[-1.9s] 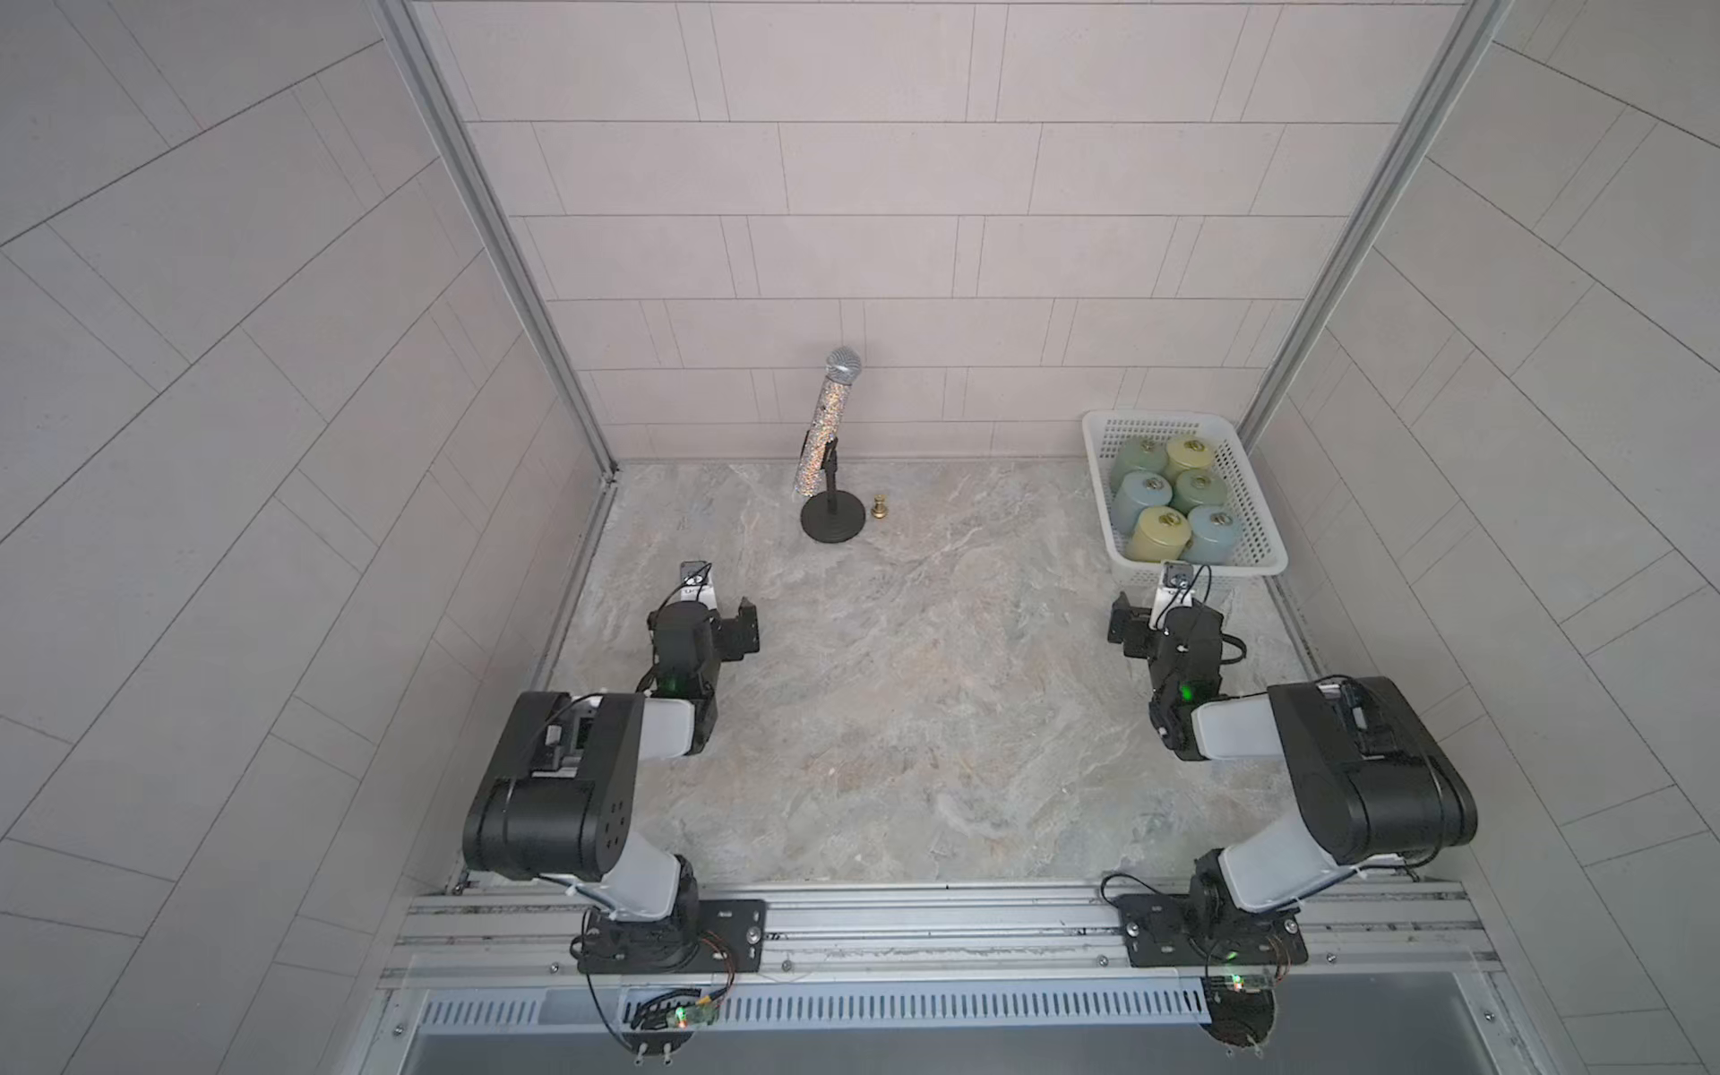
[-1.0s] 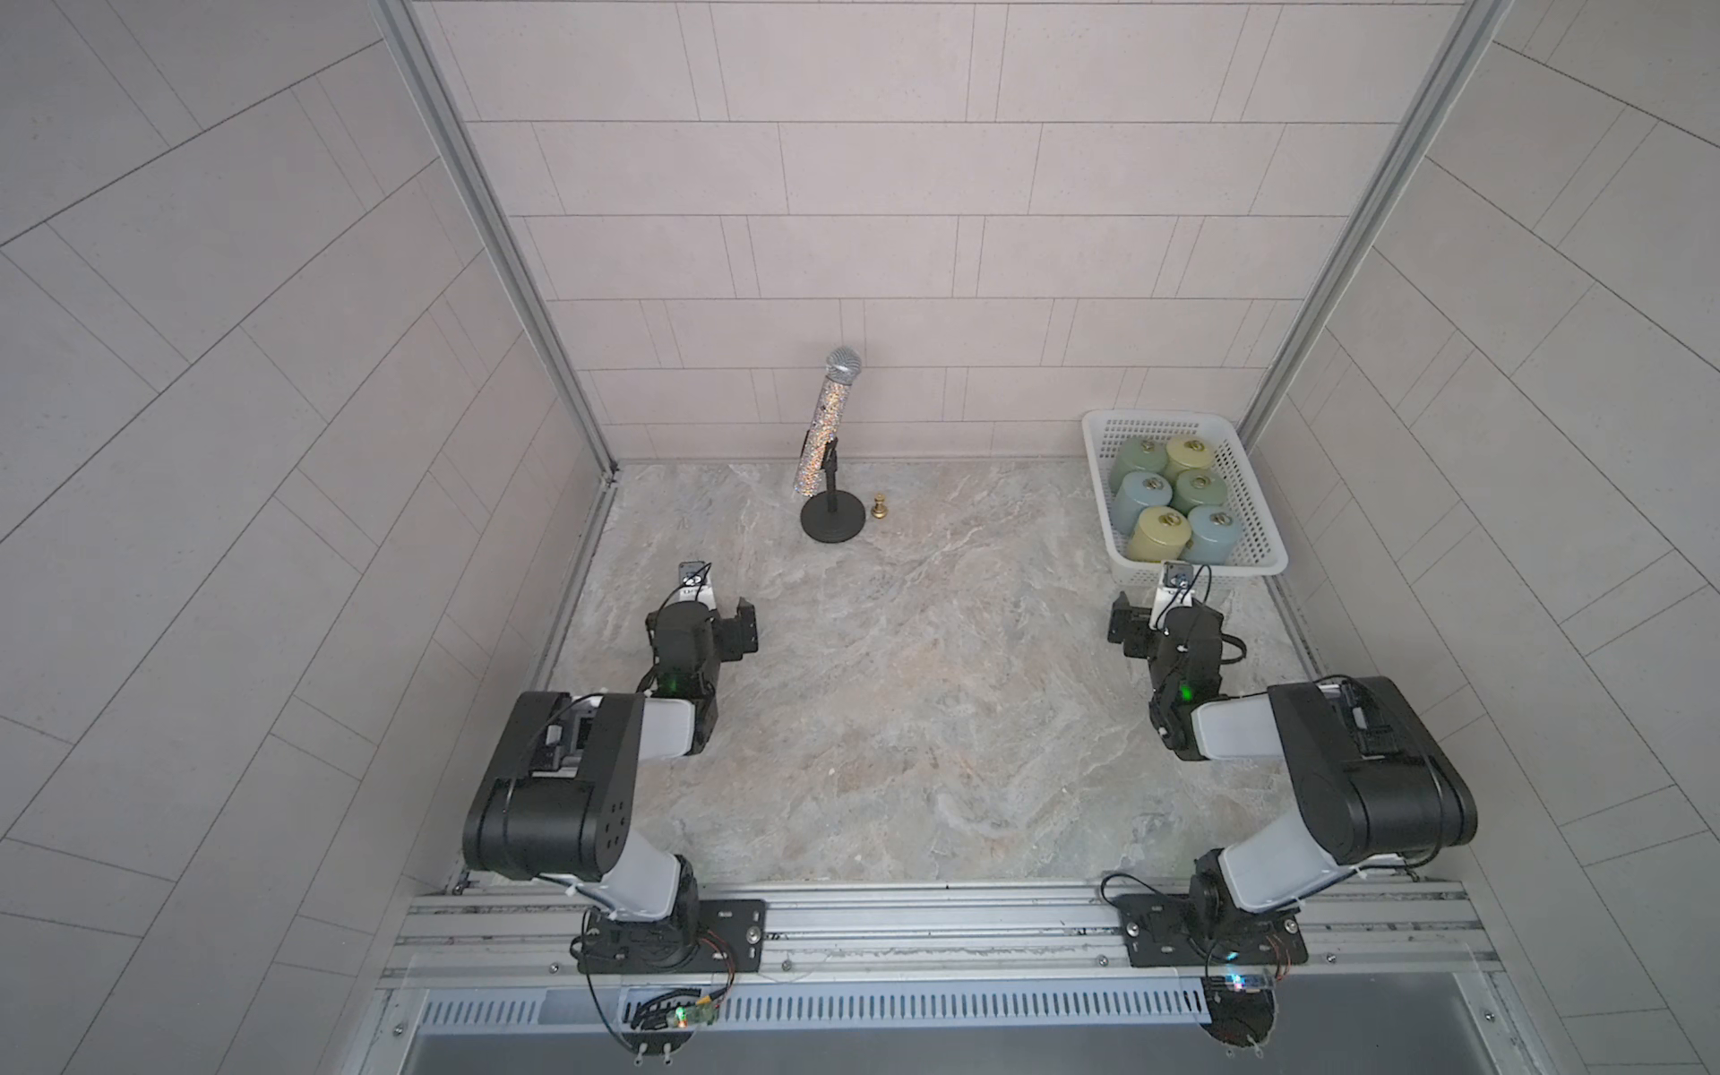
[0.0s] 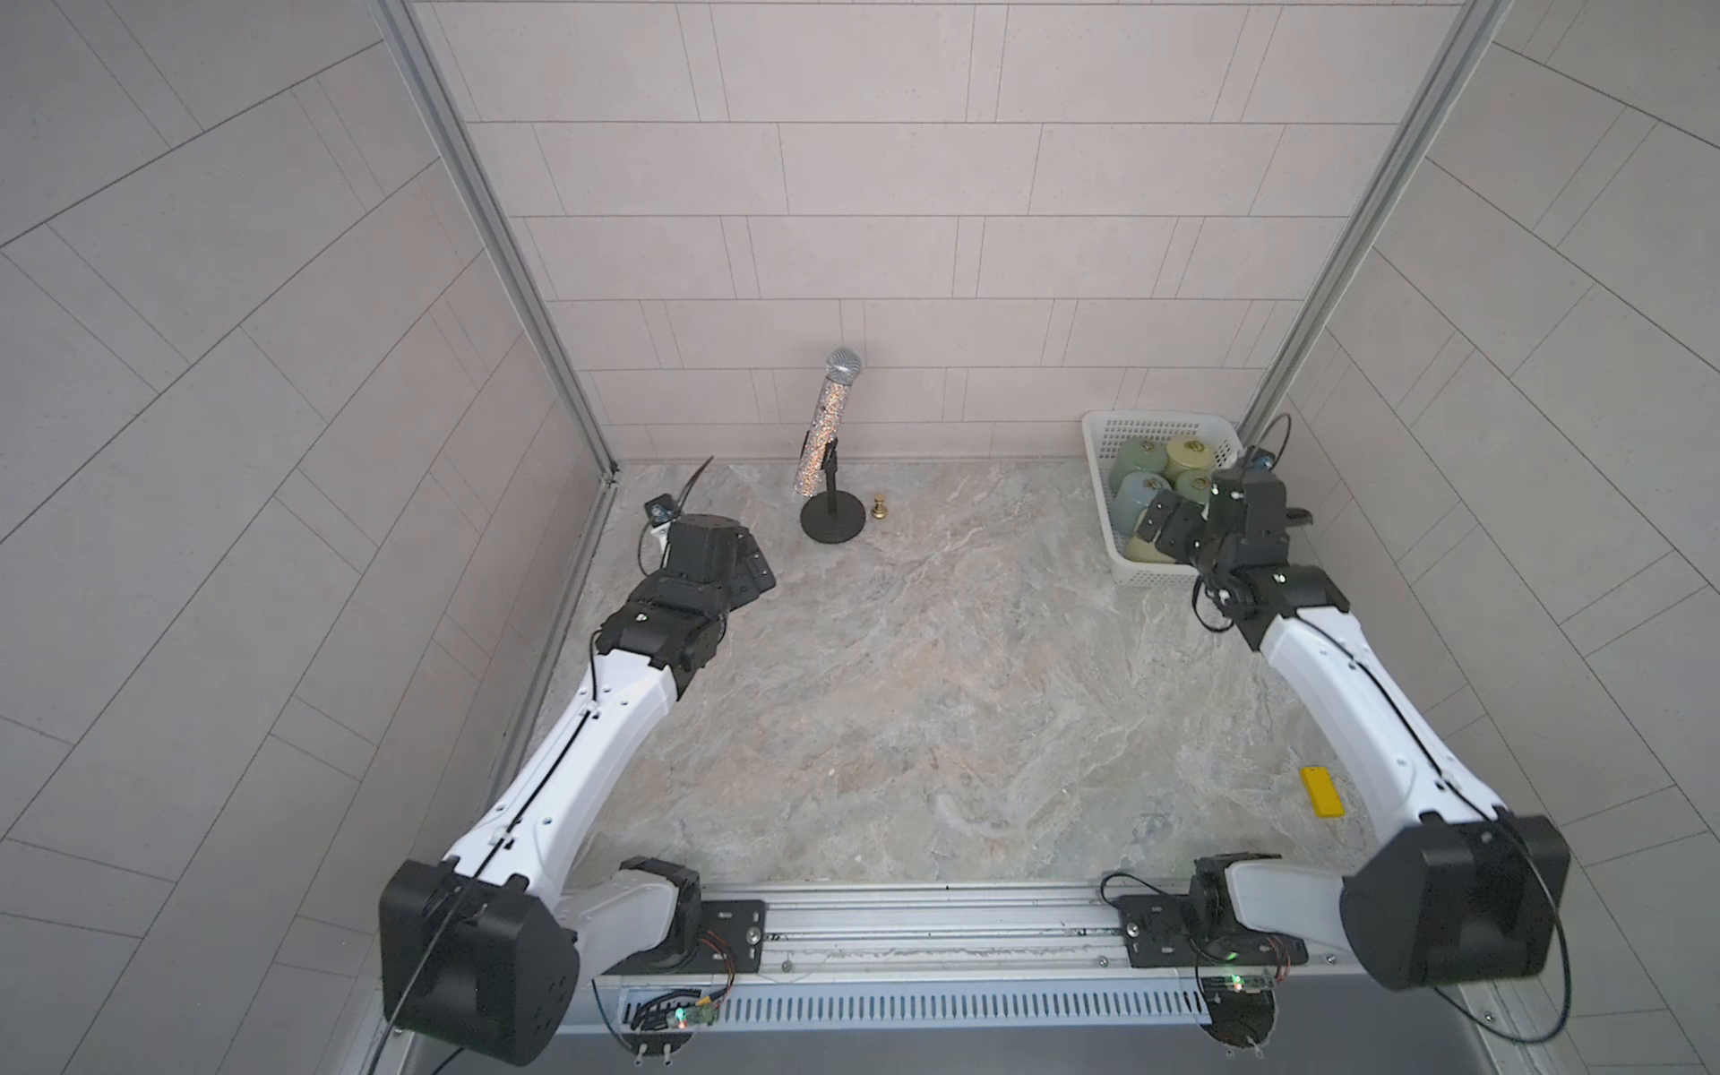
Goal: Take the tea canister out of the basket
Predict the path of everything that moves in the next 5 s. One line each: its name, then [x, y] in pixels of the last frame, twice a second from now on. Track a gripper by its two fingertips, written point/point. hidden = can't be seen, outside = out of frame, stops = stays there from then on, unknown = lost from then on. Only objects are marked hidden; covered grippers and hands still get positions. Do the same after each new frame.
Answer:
white plastic basket: [1180, 494] [1180, 494] [1180, 494] [1139, 502] [1059, 537] [993, 590] [958, 617] [938, 623] stops
blue tea canister: hidden [1212, 532] hidden hidden hidden [1013, 675] [992, 679] [970, 683] stops
green tea canister: [1199, 494] hidden [1199, 494] [1160, 502] [1079, 533] [1015, 582] [984, 609] [965, 615] hidden hidden hidden
yellow tea canister: [1185, 462] hidden [1185, 462] [1147, 470] [1065, 497] [1004, 541] [976, 564] [959, 570] hidden hidden hidden
yellow tea canister: [1158, 535] [1158, 535] [1153, 535] [1115, 546] [1038, 593] [971, 655] [934, 680] [914, 683] stops
blue tea canister: [1142, 500] hidden hidden hidden hidden [946, 613] [926, 617] [904, 621] stops
green tea canister: [1137, 465] hidden hidden hidden [976, 524] [955, 550] [924, 571] [908, 575] stops
left gripper: [771, 580]/[752, 546] [844, 658]/[844, 618] [857, 666]/[863, 623] [850, 672]/[857, 629] [821, 689]/[829, 643] [783, 715]/[789, 665] [766, 732]/[773, 680] [773, 729]/[782, 675] [799, 704]/[809, 650] [817, 700]/[829, 648] [834, 702]/[848, 651]
right gripper: [1139, 535]/[1158, 497] [1088, 503]/[1096, 470] [1072, 524]/[1091, 513] [1036, 541]/[1057, 533] [958, 598]/[981, 589] [884, 665]/[908, 655] [836, 691]/[861, 681] [834, 685]/[853, 667] [898, 665]/[897, 622] [920, 671]/[914, 624] [932, 684]/[923, 639]

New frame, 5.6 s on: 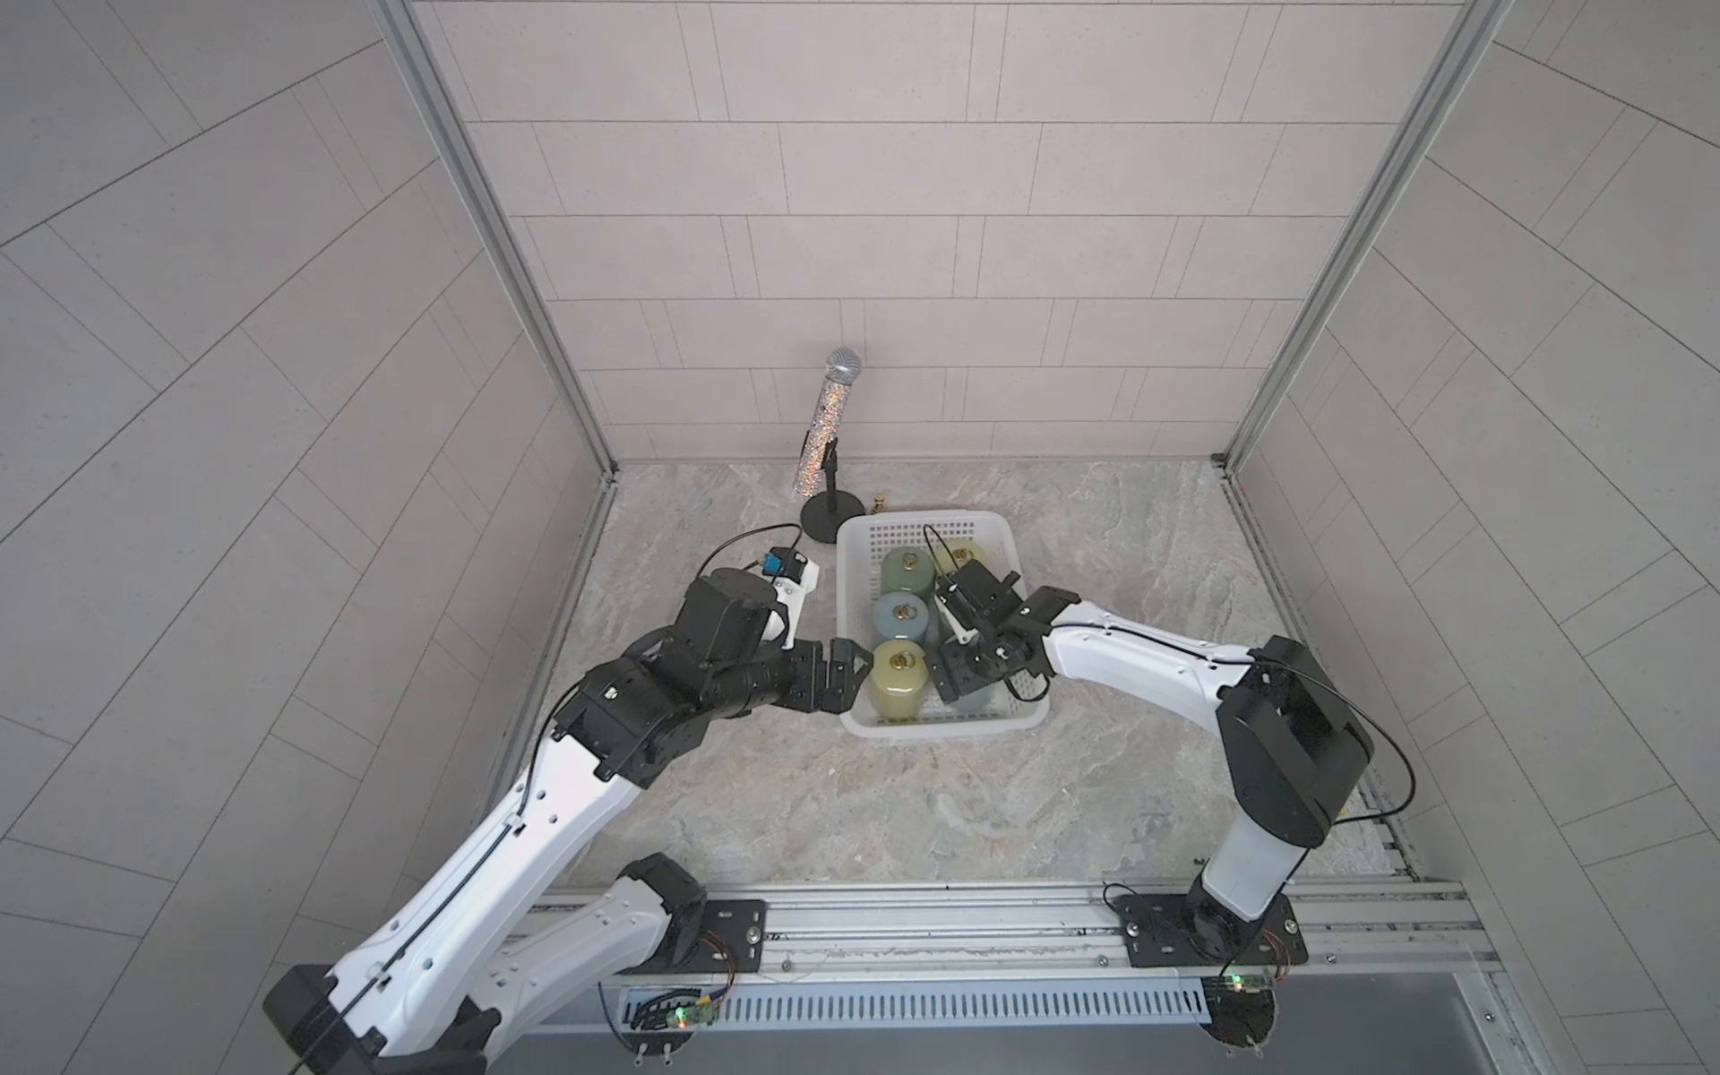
blue tea canister: [967, 680] [966, 678] [974, 670] [991, 658] [1032, 599] [1075, 589] [1072, 580] stops
right gripper: [946, 699]/[935, 656] [946, 699]/[935, 658] [956, 690]/[946, 649] [972, 675]/[963, 633] [1008, 610]/[1002, 567] [1051, 586]/[1051, 548] [1045, 572]/[1048, 537] [1042, 570]/[1045, 535] [1040, 577]/[1042, 540] [1047, 602]/[1047, 558] [1018, 644]/[1010, 599]

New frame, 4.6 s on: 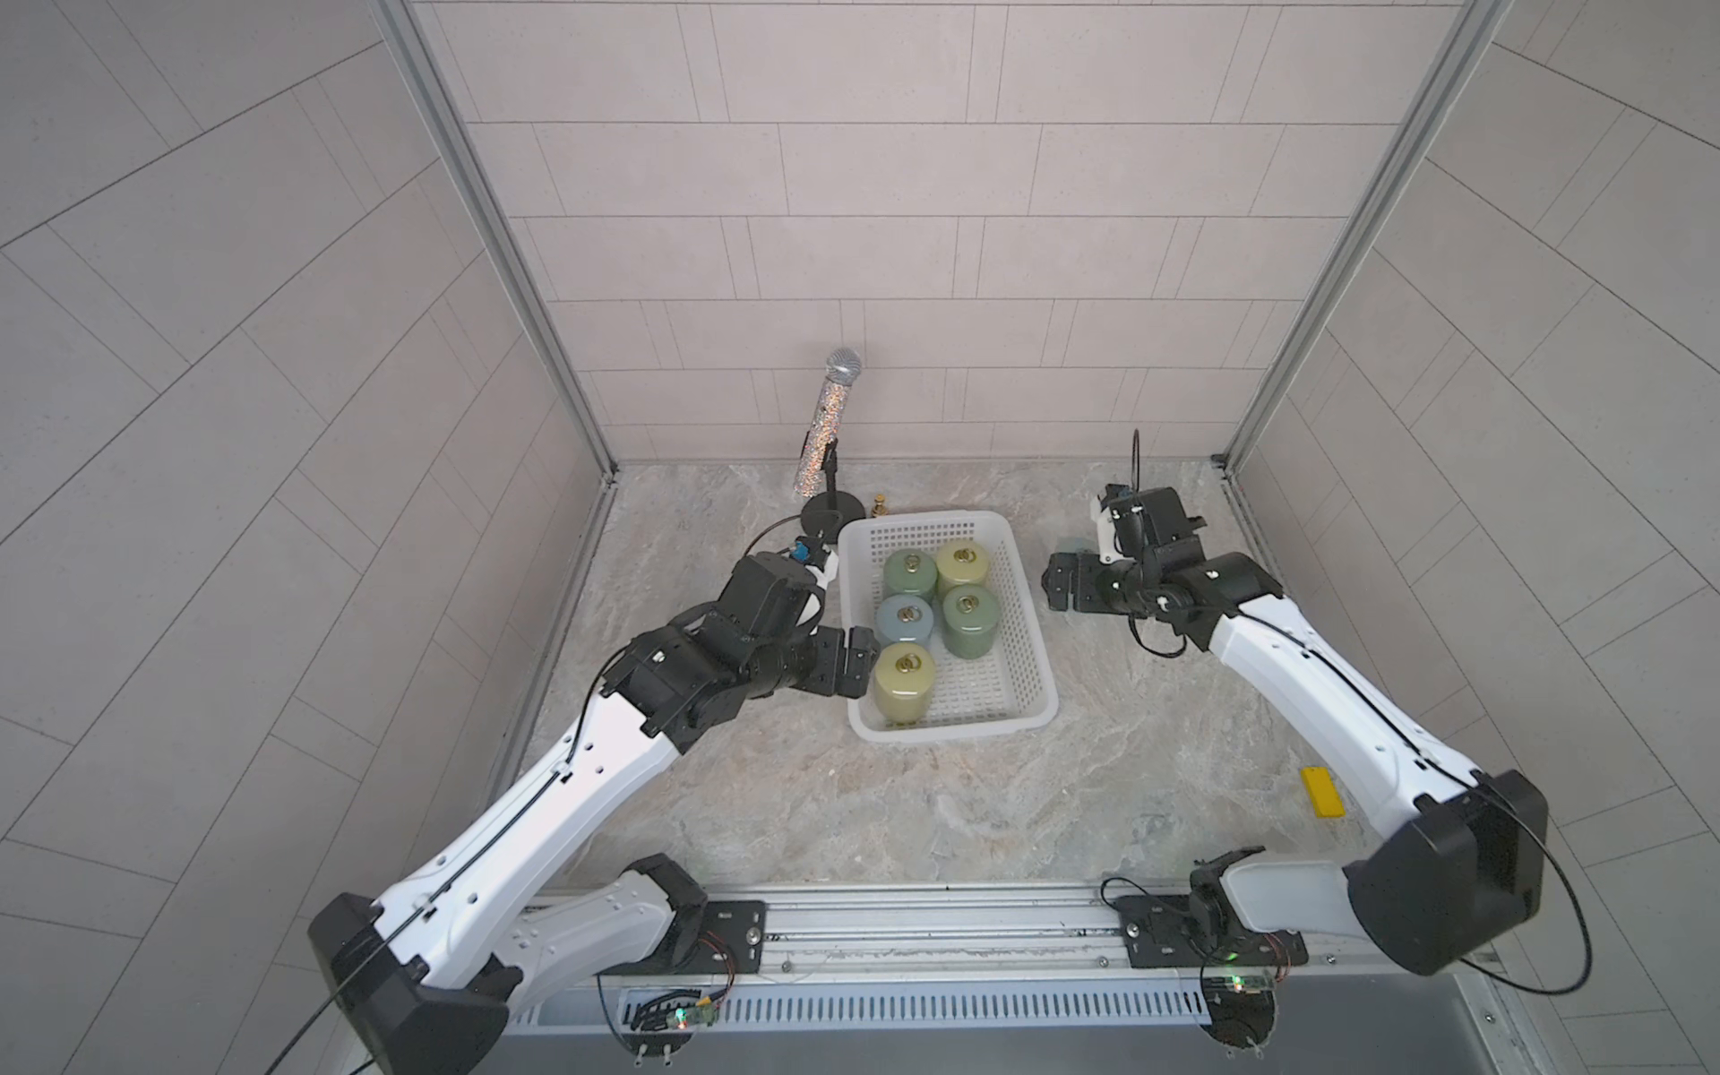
green tea canister: [967, 618] [967, 618] [967, 618] [967, 623] [967, 626] [970, 621] [1000, 599] [1083, 582] [1146, 585] stops
left gripper: [868, 691]/[879, 642] [868, 687]/[880, 638] [863, 691]/[876, 640] [866, 692]/[881, 643] [868, 693]/[884, 645] [869, 694]/[886, 646] [881, 696]/[902, 648] [908, 693]/[933, 646] [924, 686]/[949, 640] stops
right gripper: [1048, 607]/[1048, 562] [1007, 645]/[999, 600] [951, 653]/[943, 610] [943, 645]/[935, 605] [939, 639]/[932, 602] [945, 632]/[938, 596] [976, 610]/[971, 570] [1057, 584]/[1060, 543] [1121, 575]/[1129, 538] stops

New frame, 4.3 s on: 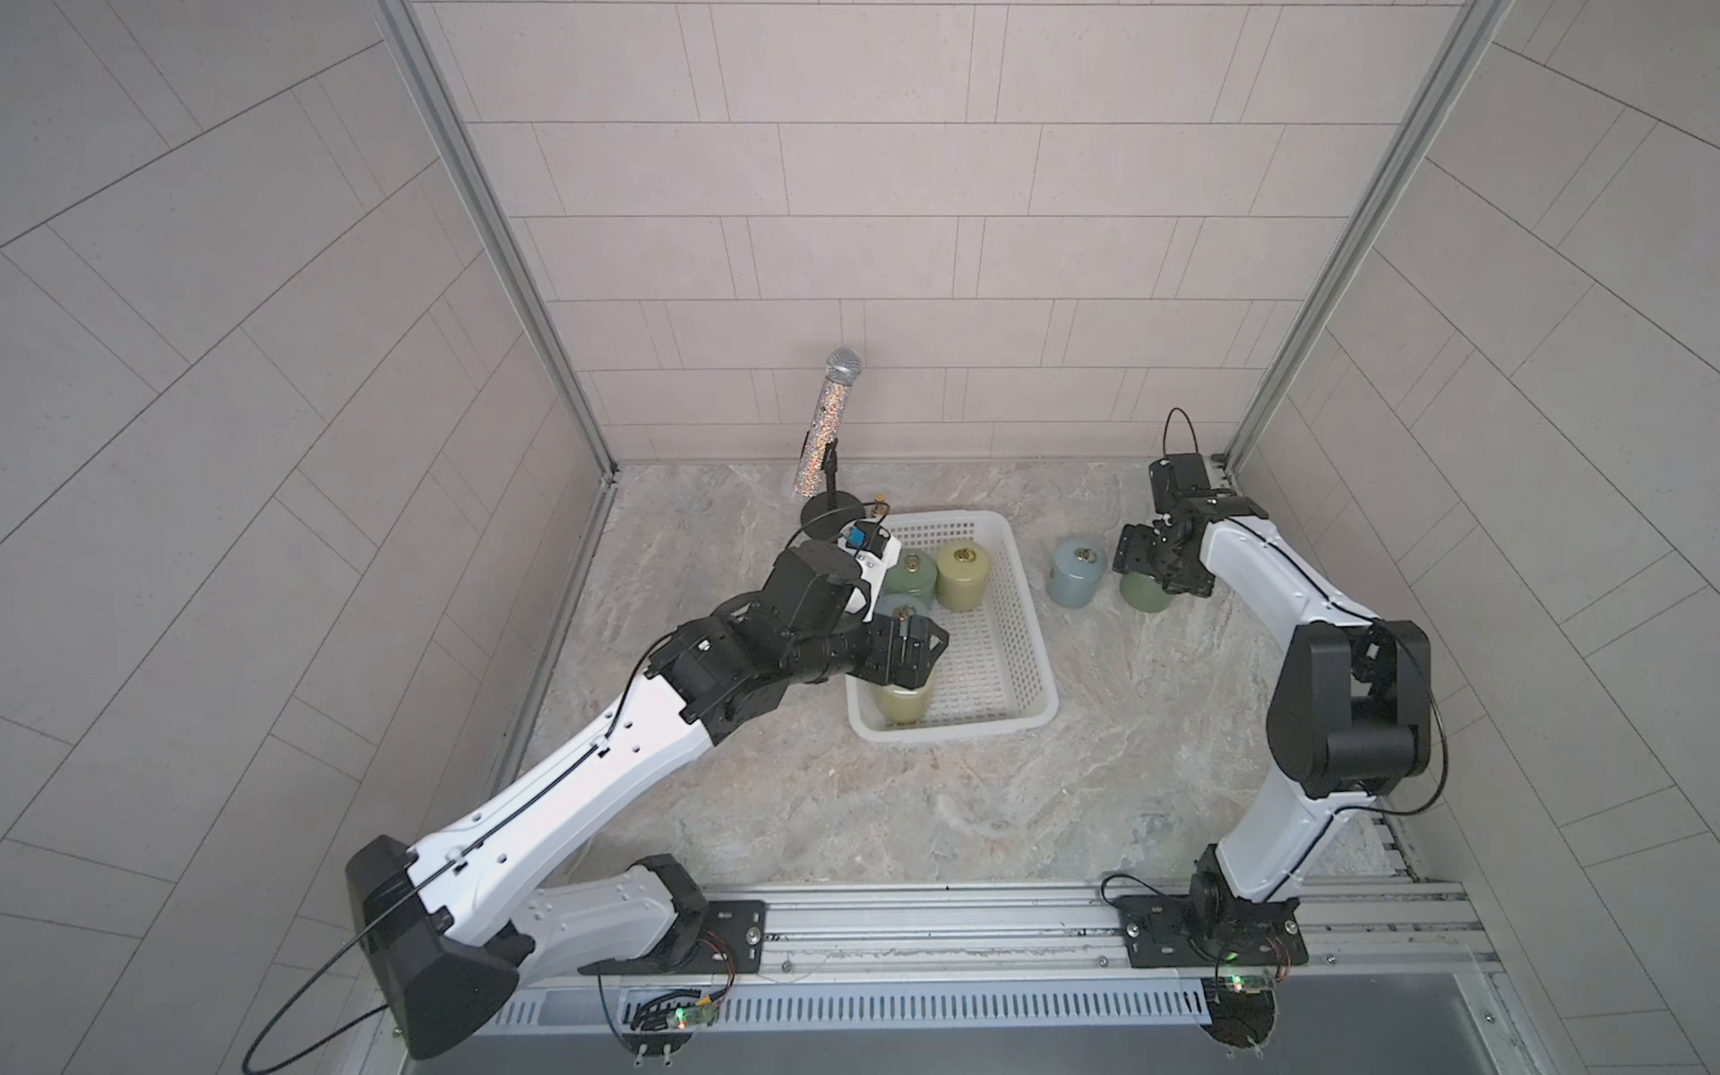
left gripper: [924, 683]/[949, 637] [922, 683]/[946, 636] [920, 683]/[943, 635] [918, 682]/[940, 633] [911, 680]/[930, 630] [882, 678]/[892, 625] [863, 688]/[871, 632] stops
right gripper: [1118, 570]/[1126, 535] [1115, 566]/[1123, 532] [1112, 561]/[1120, 529] [1113, 545]/[1122, 512] [1105, 523]/[1114, 486] [1037, 555]/[1039, 513] [970, 592]/[966, 549] [944, 599]/[938, 561] [935, 599]/[930, 562] stops

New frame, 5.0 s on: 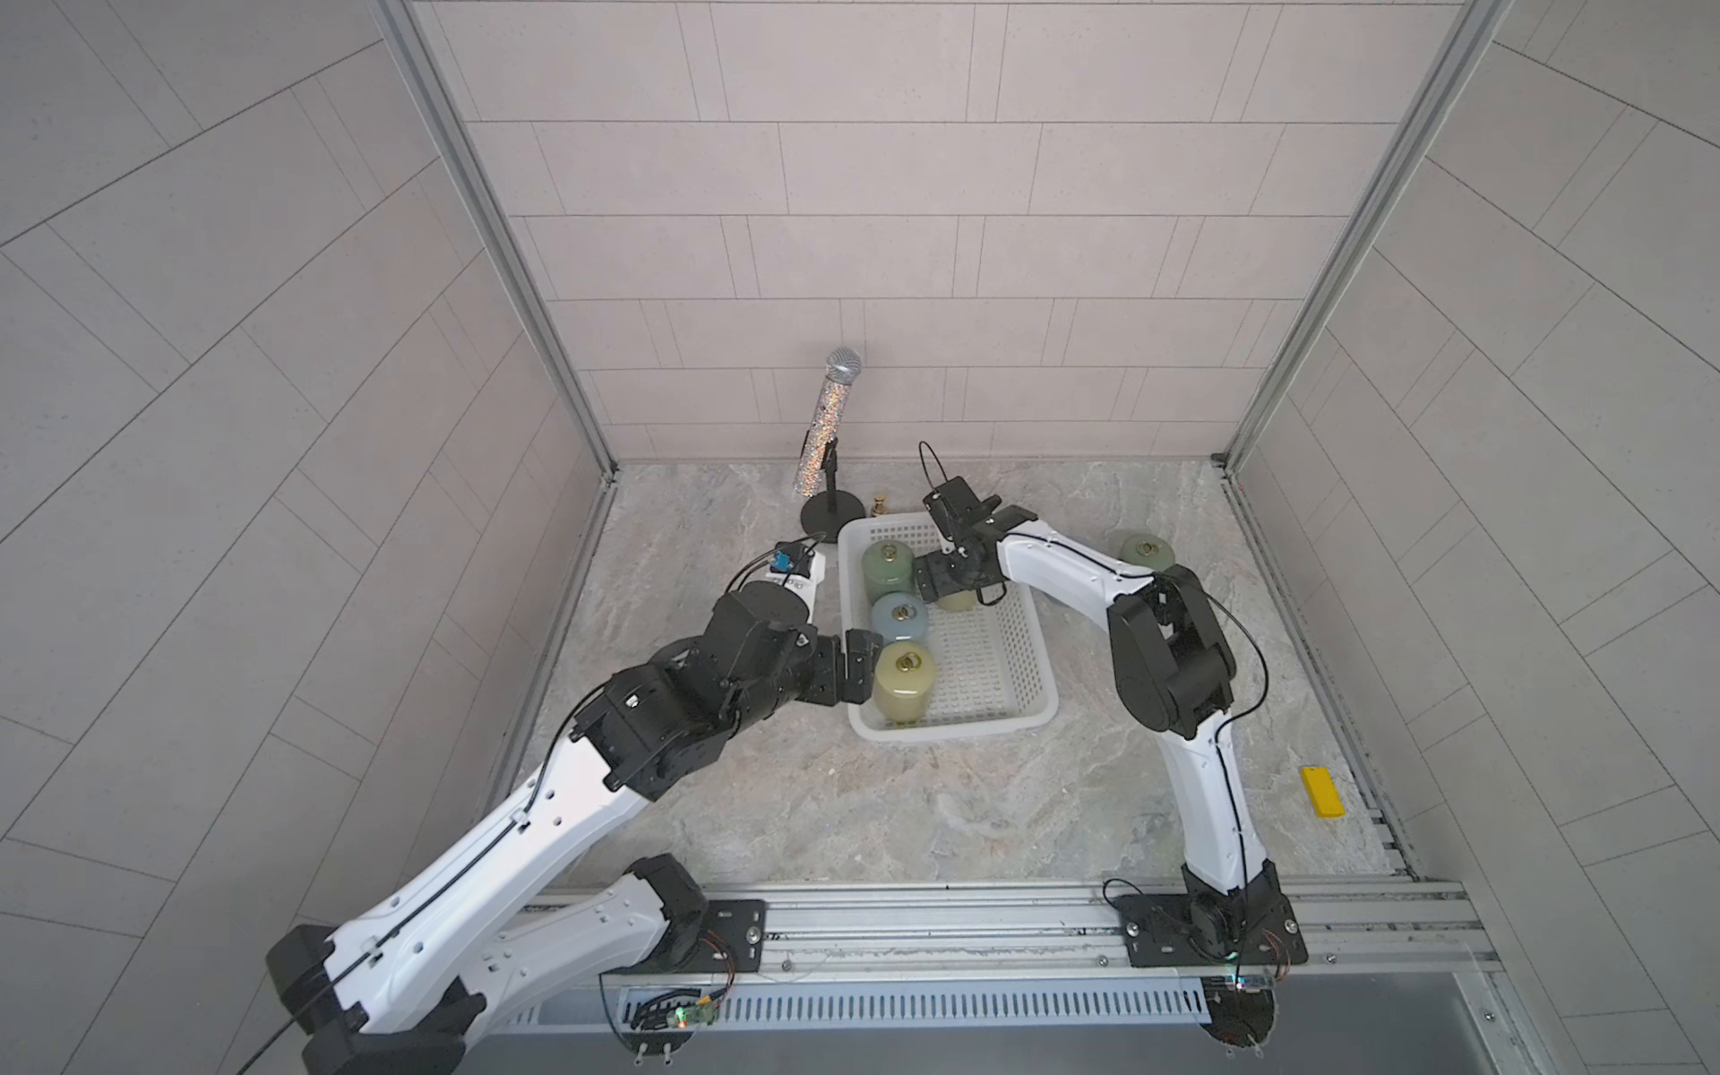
yellow tea canister: [954, 580] [967, 569] [981, 558] [1043, 549] [1150, 562] [1208, 576] stops
left gripper: [868, 696]/[879, 642] [873, 699]/[885, 645] [877, 703]/[892, 647] [896, 711]/[919, 657] [934, 710]/[963, 662] [954, 705]/[984, 660] [958, 701]/[987, 655] [957, 696]/[986, 650] [957, 696]/[986, 650] [948, 694]/[976, 644] [934, 697]/[953, 645]
right gripper: [922, 597]/[916, 562] [936, 584]/[931, 548] [951, 572]/[946, 535] [1016, 559]/[1014, 518] [1121, 558]/[1127, 519] [1173, 563]/[1185, 528] [1178, 564]/[1191, 532] [1169, 564]/[1182, 532] [1166, 559]/[1180, 527] [1177, 538]/[1195, 501] [1136, 570]/[1140, 531]

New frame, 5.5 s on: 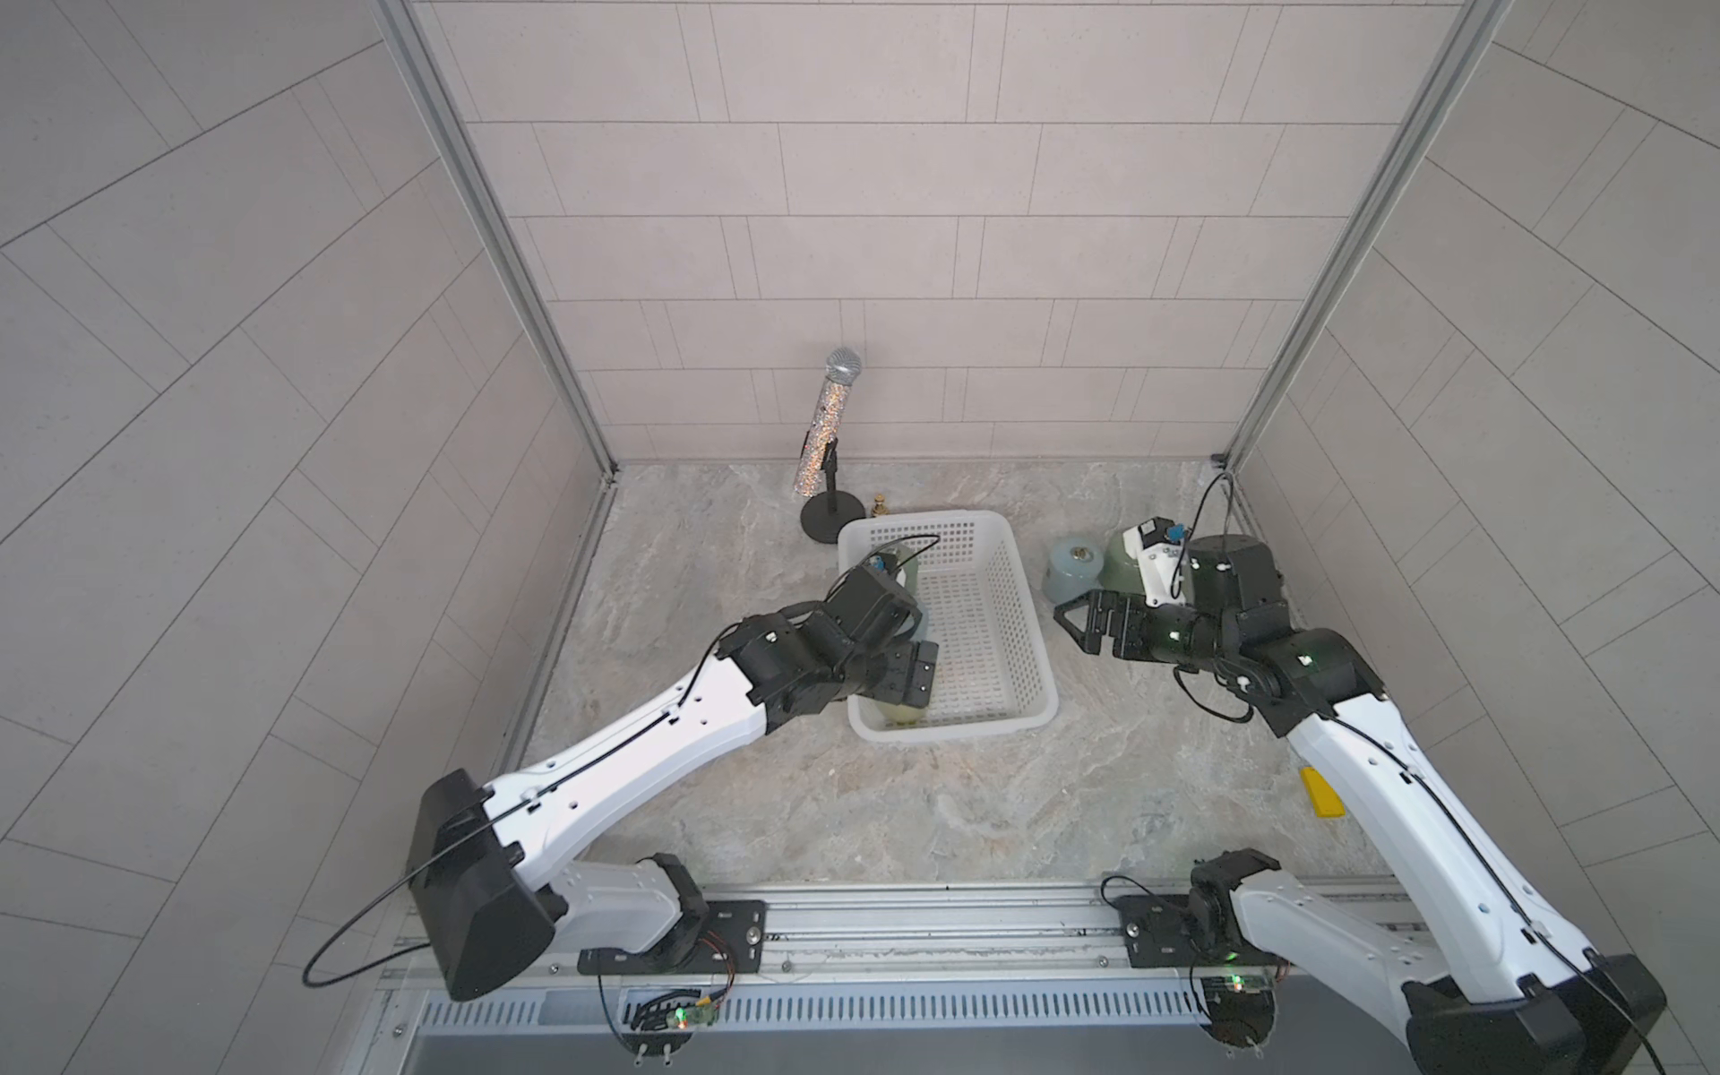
yellow tea canister: [903, 680] [903, 680] [903, 684] hidden hidden hidden hidden hidden hidden hidden [771, 570]
left gripper: [924, 707]/[935, 653] [936, 715]/[946, 669] [942, 719]/[950, 673] [938, 726]/[946, 680] [936, 726]/[944, 683] [931, 726]/[939, 683] [935, 699]/[945, 656] [910, 662]/[919, 616] [829, 598]/[831, 553] [806, 581]/[806, 543] [801, 582]/[801, 547]
right gripper: [1083, 650]/[1056, 613] [1091, 691]/[1059, 648] [1089, 689]/[1057, 648] [1088, 688]/[1056, 645] [1086, 685]/[1053, 645] [1086, 685]/[1053, 645] [1072, 687]/[1040, 647] [1038, 689]/[1005, 649] [988, 692]/[953, 652] [935, 669]/[900, 632] [935, 669]/[900, 632]

